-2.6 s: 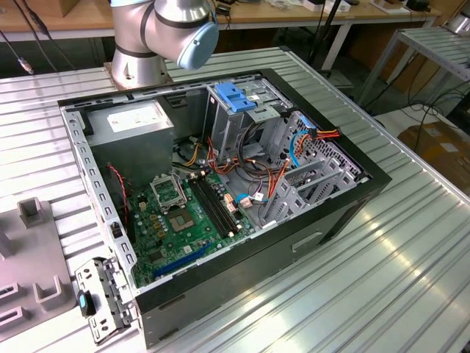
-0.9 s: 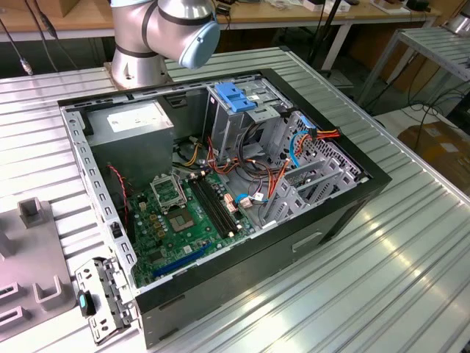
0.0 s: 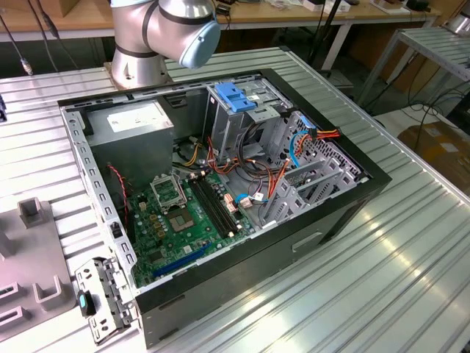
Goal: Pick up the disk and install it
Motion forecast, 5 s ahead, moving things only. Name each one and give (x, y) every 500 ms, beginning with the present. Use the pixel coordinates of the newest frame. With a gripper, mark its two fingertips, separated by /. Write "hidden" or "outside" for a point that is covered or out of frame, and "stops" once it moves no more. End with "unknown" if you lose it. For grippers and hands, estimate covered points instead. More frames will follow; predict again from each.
hard disk in blue caddy: (2, 109) (4, 102) (6, 96) (8, 90) (10, 84) (12, 78) (14, 74) (16, 70) (18, 66) (20, 63) (22, 62)

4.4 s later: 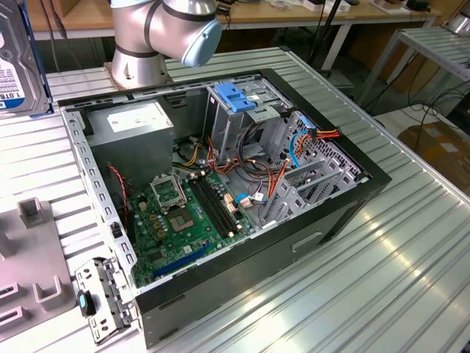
hard disk in blue caddy: (19, 63) (21, 62) (23, 61) (25, 60) (28, 59) (30, 58) (33, 58) (35, 57) (37, 56) (40, 56) (43, 54)

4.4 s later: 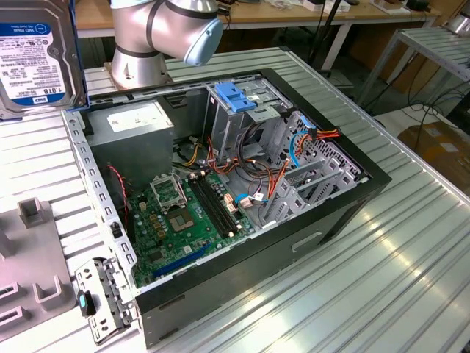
hard disk in blue caddy: (39, 56) (42, 55) (46, 53) (49, 52) (52, 51) (55, 50) (58, 50) (62, 50) (65, 51) (72, 54) (78, 56)
gripper: outside outside outside (4, 22)/(7, 36) (11, 22)/(15, 36) (16, 22)/(20, 36) (19, 21)/(24, 35) (25, 21)/(30, 35) (28, 23)/(32, 37) (33, 28)/(38, 42) (46, 29)/(52, 43)

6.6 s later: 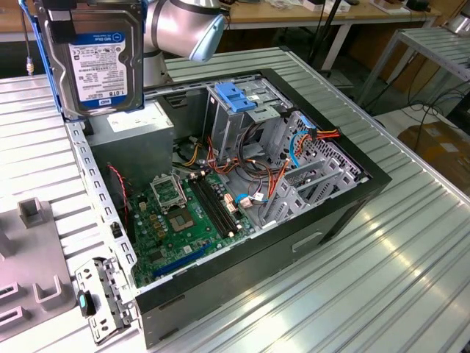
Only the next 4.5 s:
hard disk in blue caddy: (95, 57) (98, 57) (101, 58) (105, 58) (108, 59) (113, 60) (121, 61) (130, 62) (138, 62) (144, 63)
gripper: (63, 31)/(69, 45) (66, 31)/(72, 45) (69, 32)/(76, 45) (74, 32)/(80, 46) (78, 32)/(84, 46) (83, 33)/(90, 47) (92, 37)/(99, 50) (100, 38)/(108, 51) (110, 38)/(118, 51) (118, 38)/(126, 51)

